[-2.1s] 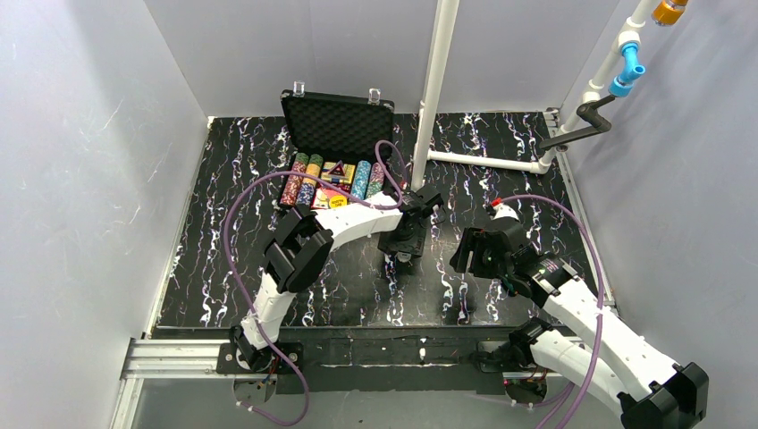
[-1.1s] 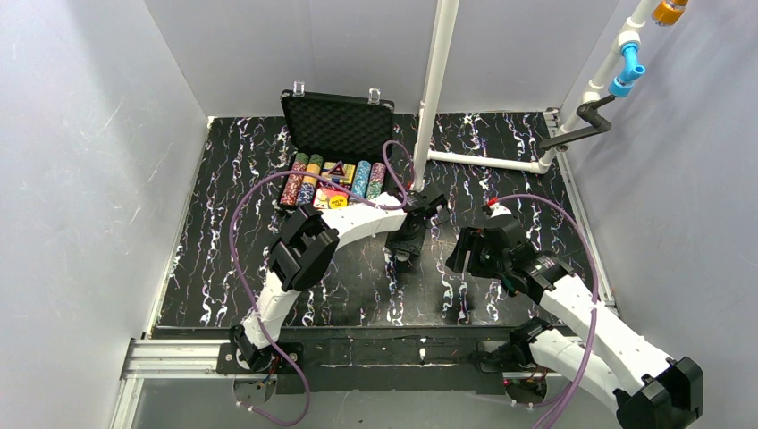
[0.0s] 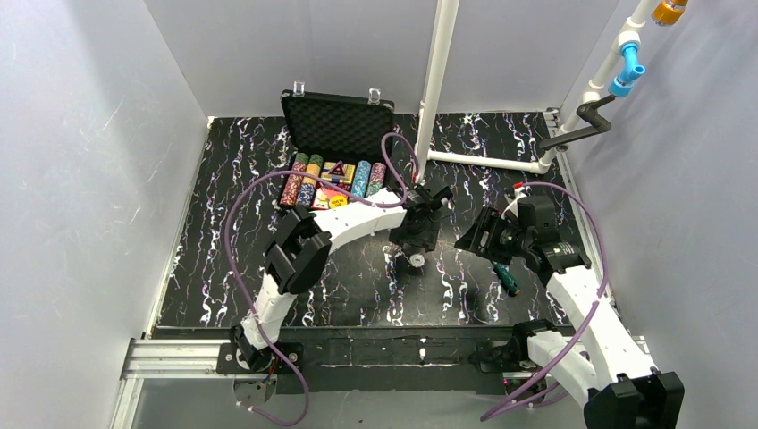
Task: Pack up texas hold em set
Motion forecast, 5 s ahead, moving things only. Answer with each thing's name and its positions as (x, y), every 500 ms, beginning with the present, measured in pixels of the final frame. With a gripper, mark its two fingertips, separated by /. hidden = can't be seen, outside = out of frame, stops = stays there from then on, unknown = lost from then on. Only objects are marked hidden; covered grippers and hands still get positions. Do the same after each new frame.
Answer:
left gripper: (403, 250)/(426, 252) (404, 259)/(426, 261) (403, 260)/(422, 262) (400, 258)/(417, 262) (396, 252)/(412, 258) (394, 253)/(407, 260) (399, 261)/(414, 258) (404, 262)/(420, 256) (384, 258)/(396, 245) (315, 257)/(317, 226) (288, 274)/(283, 228)
right gripper: (455, 245)/(477, 255) (456, 252)/(478, 261) (455, 254)/(477, 263) (449, 256)/(471, 264) (446, 246)/(466, 257) (427, 234)/(435, 247) (418, 235)/(424, 247) (413, 238)/(418, 250) (402, 239)/(411, 249) (379, 235)/(394, 239) (356, 220)/(368, 226)

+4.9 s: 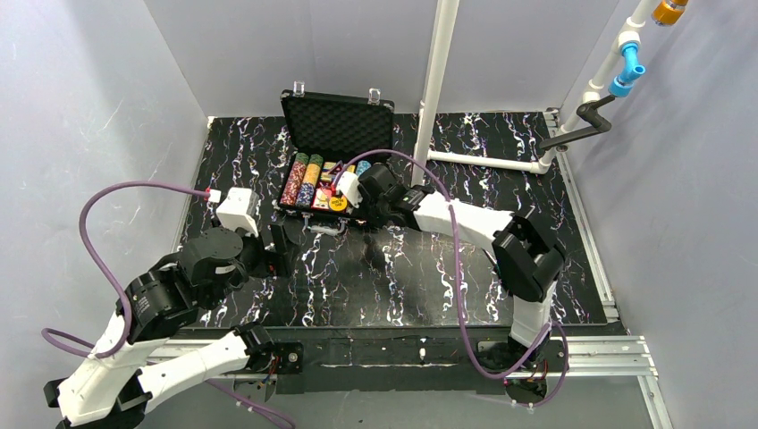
left gripper: (288, 274)/(283, 228) (289, 274)/(284, 228) (290, 275)/(285, 228) (290, 275)/(285, 228) (294, 274)/(289, 226) (310, 268)/(307, 221) (320, 260)/(317, 212) (323, 245)/(317, 196) (315, 211)/(309, 166) (332, 128)/(347, 106) (331, 118)/(344, 99)
right gripper: (356, 220)/(368, 226) (354, 220)/(366, 226) (350, 218)/(362, 224) (349, 217)/(361, 223) (350, 214)/(362, 220) (355, 199)/(367, 206) (358, 195)/(370, 204) (360, 201)/(372, 210) (381, 198)/(393, 212) (440, 247)/(453, 260) (444, 249)/(457, 263)

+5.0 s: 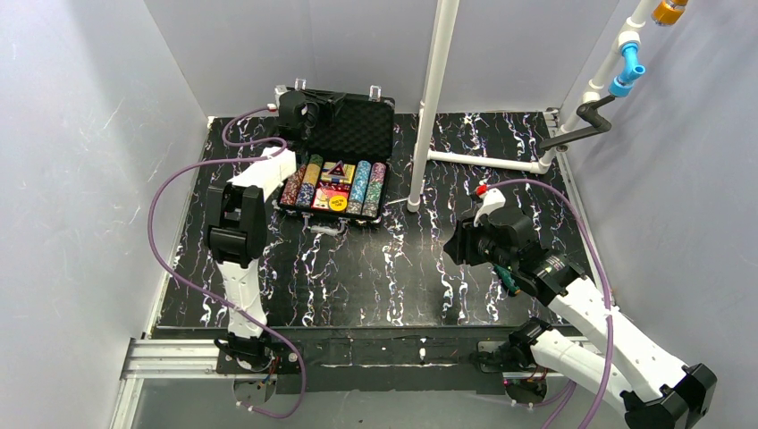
black poker case: (335, 158) (334, 172) (334, 187) stops
left gripper: (330, 117)/(343, 98) (323, 143)/(337, 124) (312, 206)/(327, 180) (317, 219)/(332, 211) (303, 193)/(334, 186) (302, 201)/(331, 199) stops
right gripper: (444, 249)/(457, 263) (440, 254)/(454, 266) (425, 260)/(441, 267) (404, 270)/(419, 271) (381, 252)/(399, 258) (376, 230)/(387, 241) (362, 222)/(376, 233) (358, 230)/(372, 240) (363, 243)/(375, 251) (356, 229)/(370, 236) (352, 227)/(366, 234)

